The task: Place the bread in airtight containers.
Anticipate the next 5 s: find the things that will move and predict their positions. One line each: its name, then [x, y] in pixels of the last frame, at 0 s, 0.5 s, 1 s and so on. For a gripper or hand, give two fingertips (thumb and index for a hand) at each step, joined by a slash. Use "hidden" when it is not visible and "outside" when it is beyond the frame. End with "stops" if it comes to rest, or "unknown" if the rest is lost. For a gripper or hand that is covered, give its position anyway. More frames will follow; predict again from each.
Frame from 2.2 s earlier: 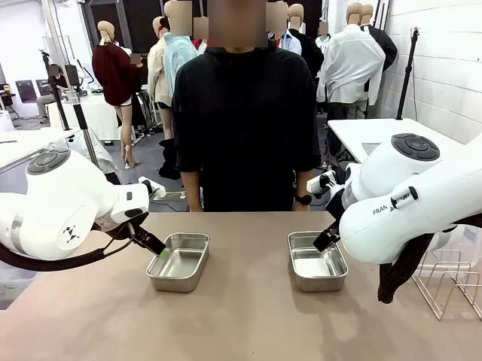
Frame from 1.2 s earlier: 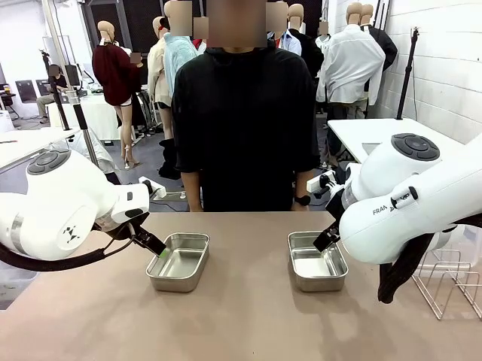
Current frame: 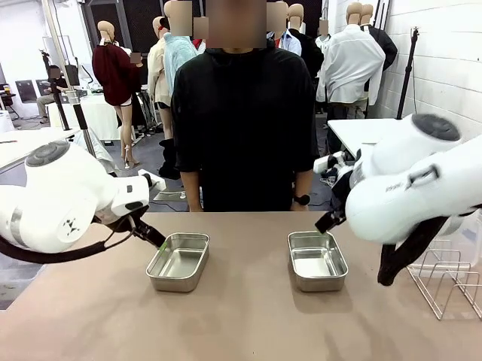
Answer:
metal baking tray: [407, 156] [407, 156] [407, 156] [407, 156] [407, 156] [404, 153] [344, 156] [269, 160] [261, 165] [253, 168] [246, 165]
golden croissant: hidden hidden hidden hidden hidden hidden hidden [249, 156] [242, 160] [235, 163] [229, 160]
golden croissant: hidden hidden [399, 147] [399, 147] [399, 147] [397, 142] [355, 147] [303, 155] [296, 161] [290, 165] [282, 163]
metal tongs: hidden hidden hidden hidden hidden hidden hidden [212, 158] [204, 161] [197, 163] [191, 160]
human hand on the left: [204, 220]/[200, 229] [204, 220]/[200, 229] [208, 220]/[203, 229] [293, 190]/[295, 198] [381, 164]/[386, 170] [396, 159]/[402, 165] [312, 156]/[311, 162] [207, 152]/[198, 159] [202, 154]/[192, 160] [196, 155]/[186, 160] [189, 154]/[180, 158]
human hand on the right: [291, 219]/[295, 228] [291, 219]/[295, 228] [287, 214]/[292, 223] [322, 162]/[329, 166] [361, 142]/[367, 141] [369, 137]/[376, 136] [348, 141]/[355, 140] [321, 146]/[329, 147] [320, 152]/[327, 154] [317, 156]/[324, 159] [307, 152]/[315, 157]
robot's left gripper: [162, 248]/[139, 234] [161, 206]/[134, 198] [151, 188]/[124, 185] [144, 191]/[117, 189] stops
robot's right gripper: [346, 216]/[320, 231] [368, 185]/[341, 192] [385, 179]/[358, 184] [381, 179]/[354, 183] stops

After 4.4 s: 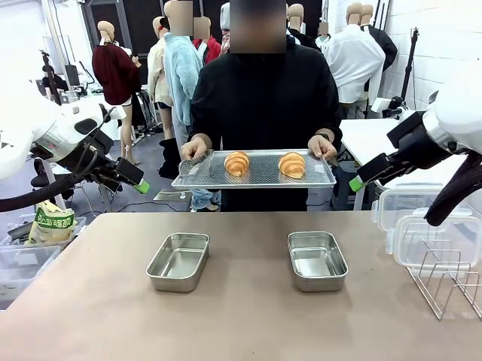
metal baking tray: [255, 168] [247, 166] [242, 163] [238, 163] [238, 164] [243, 167] [244, 169] stops
golden croissant: [236, 163] [230, 161] [225, 159] [223, 159] [222, 160] [226, 163] [228, 166] [229, 166] stops
golden croissant: [291, 165] [283, 163] [277, 161] [275, 160] [274, 161] [277, 163] [277, 167] [279, 168] [280, 168] [281, 166] [282, 164]
metal tongs: [198, 163] [192, 161] [188, 159] [186, 159] [185, 160] [190, 162] [192, 165] stops
human hand on the left: [197, 156]/[188, 160] [190, 154]/[181, 159] [185, 153]/[176, 158] [183, 153]/[174, 157] [182, 154]/[173, 159] [186, 157]/[177, 161] [189, 160]/[180, 164] [190, 160]/[181, 165] stops
human hand on the right: [319, 156]/[326, 159] [309, 153]/[317, 158] [302, 150]/[310, 156] [299, 149]/[307, 154] [298, 151]/[306, 156] [299, 156]/[307, 159] [301, 158]/[308, 162] [302, 159]/[310, 162] stops
robot's left gripper: [145, 190]/[117, 188] [145, 190]/[117, 188] [145, 190]/[117, 188] [144, 190]/[117, 188] [145, 223]/[115, 219] [146, 250]/[115, 247] [149, 249]/[119, 246] [169, 252]/[141, 249] [173, 256]/[145, 254] [172, 258]/[144, 256] [169, 261]/[146, 260]
robot's right gripper: [380, 182]/[353, 186] [380, 182]/[353, 186] [380, 182]/[353, 186] [380, 183]/[353, 187] [354, 225]/[324, 229] [362, 230]/[330, 236] [362, 231]/[330, 237] [354, 233]/[322, 237] [353, 245]/[322, 249] [353, 256]/[321, 258] [350, 257]/[325, 259]

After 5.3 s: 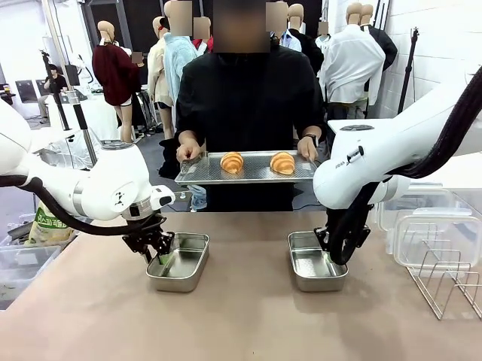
stainless steel container: [178, 262] [172, 262] [173, 262] [181, 240] [188, 217] stops
stainless steel container: [317, 262] [319, 263] [319, 262] [325, 235] [332, 208] stops
golden croissant: [232, 162] [235, 160] [236, 159] [235, 161] [234, 162] [234, 161] [234, 161] [233, 162] [232, 161] [232, 159] [261, 173]
metal tongs: [195, 162] [200, 161] [201, 160] [200, 161] [199, 162] [198, 162] [198, 162] [197, 158] [199, 148] [220, 145] [251, 152]
human hand on the left: [192, 157]/[183, 162] [196, 155]/[186, 160] [197, 154]/[188, 159] [197, 155]/[188, 159] [196, 156]/[187, 160] [195, 156]/[186, 160] [195, 156]/[186, 160] [201, 149]/[191, 154] [207, 144]/[195, 147] [224, 136]/[211, 142] [251, 137]/[241, 146]
robot's left gripper: [165, 264]/[150, 263] [159, 265]/[157, 265] [158, 264]/[157, 264] [164, 244]/[164, 244] [172, 222]/[171, 222] [172, 217]/[171, 217] stops
robot's right gripper: [345, 260]/[329, 261] [339, 261]/[337, 261] [338, 260]/[337, 260] [347, 237]/[346, 237] [356, 209]/[354, 209] stops

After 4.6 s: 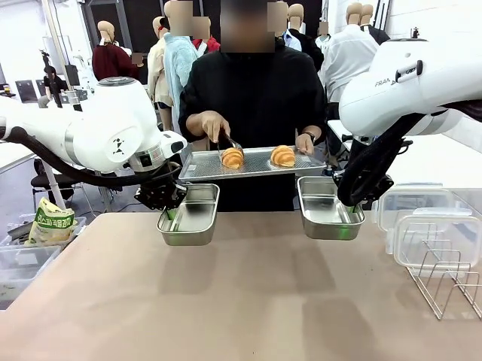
stainless steel container: [330, 208] [330, 208] [330, 208] [330, 208] [330, 208] [330, 209] [330, 210] [330, 212] [331, 242] [331, 259] [329, 262]
golden croissant: [232, 158] [268, 176] [304, 195] [323, 208] [323, 208] [323, 208] [323, 209] [323, 211] [325, 241] [325, 259] [322, 263]
golden croissant: [282, 156] [286, 158] [289, 160] [291, 161] [291, 161] [292, 163] [289, 163] [286, 163] [283, 162] [280, 161] [279, 161]
metal tongs: [225, 144] [258, 154] [291, 164] [279, 147] [212, 148] [218, 146] [212, 148] [206, 149] [203, 152] stops
human hand on the left: [227, 134]/[215, 141] [257, 138]/[247, 148] [286, 141]/[279, 154] [273, 132]/[265, 145] [217, 144]/[204, 156] [221, 142]/[208, 156] [217, 143]/[202, 155] [212, 144]/[197, 154] [209, 146]/[194, 156] stops
human hand on the right: [303, 151]/[310, 154] [305, 151]/[313, 155] [308, 152]/[316, 155] [309, 152]/[318, 155] [313, 154]/[321, 157] [316, 154]/[325, 158] [313, 155]/[321, 158] [310, 156]/[318, 159] [307, 154]/[314, 158] [304, 153]/[311, 157] [302, 152]/[310, 157]
robot's right gripper: [353, 211]/[351, 210] [353, 211]/[351, 210] [353, 211]/[351, 210] [353, 211]/[351, 210] [353, 211]/[351, 210] [353, 211]/[351, 210] [353, 211]/[351, 210] [353, 211]/[351, 211] [355, 245]/[354, 245] [353, 258]/[351, 258] [349, 264]/[348, 264]

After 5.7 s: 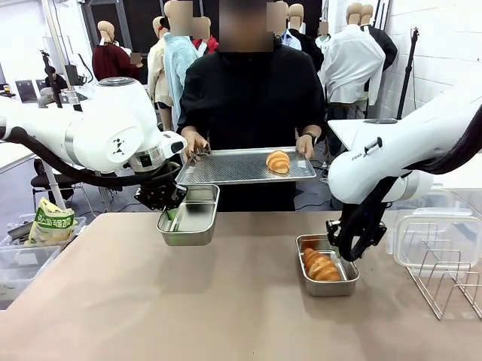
metal baking tray: [246, 165] [246, 165] [246, 164] [244, 164] [242, 166] [249, 167] [255, 168] [258, 168] [261, 169] [264, 165] [269, 166]
golden croissant: [278, 162] [278, 161] [278, 160] [276, 160] [270, 162] [240, 178] [209, 193] [201, 205] [198, 216] stops
metal tongs: [200, 153] [200, 153] [198, 151] [220, 136] [254, 143] [230, 153] [207, 163] [208, 155] [215, 143] [222, 156] [232, 157]
human hand on the left: [206, 146]/[191, 156] [206, 145]/[191, 156] [206, 146]/[191, 156] [219, 131]/[210, 143] [250, 130]/[241, 142] [231, 139]/[218, 151] [211, 148]/[195, 161] [211, 145]/[196, 155] [215, 138]/[203, 146] [224, 152]/[212, 162] [230, 151]/[218, 162]
human hand on the right: [301, 152]/[309, 157] [301, 152]/[309, 156] [302, 152]/[309, 156] [298, 152]/[306, 156] [292, 153]/[300, 157] [299, 153]/[307, 157] [307, 153]/[314, 156] [310, 154]/[318, 157] [313, 155]/[322, 159] [324, 150]/[332, 154] [327, 153]/[335, 157]
robot's right gripper: [358, 258]/[339, 257] [370, 251]/[335, 250] [370, 250]/[335, 249] [370, 250]/[335, 249] [371, 246]/[336, 245] [387, 193]/[350, 194] [388, 189]/[351, 190] stops

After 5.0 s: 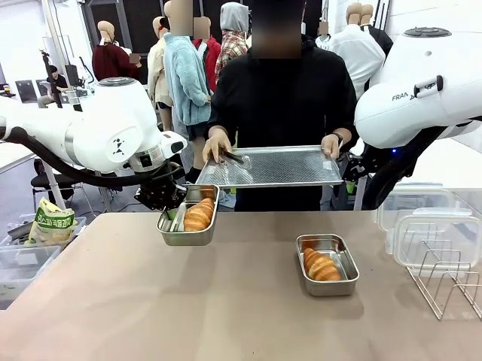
stainless steel container: [189, 215] [189, 215] [189, 220] [190, 240] [191, 249] [192, 257] [192, 262] stops
metal baking tray: [269, 166] [268, 160] [258, 158] stops
golden croissant: [198, 216] [198, 216] [198, 220] [199, 239] [200, 249] [201, 258] [201, 261] stops
metal tongs: [232, 157] [230, 153] [223, 152] stops
human hand on the left: [230, 151]/[218, 162] [227, 147]/[216, 158] [221, 146]/[209, 156] stops
human hand on the right: [327, 153]/[335, 157] [322, 148]/[330, 152] [314, 148]/[322, 152] stops
robot's left gripper: [172, 218]/[171, 218] [172, 218]/[171, 218] [172, 223]/[171, 223] [173, 244]/[172, 244] [178, 252]/[178, 252] [176, 263]/[175, 263] [177, 265]/[174, 265] [185, 261]/[166, 262] [191, 254]/[160, 257] stops

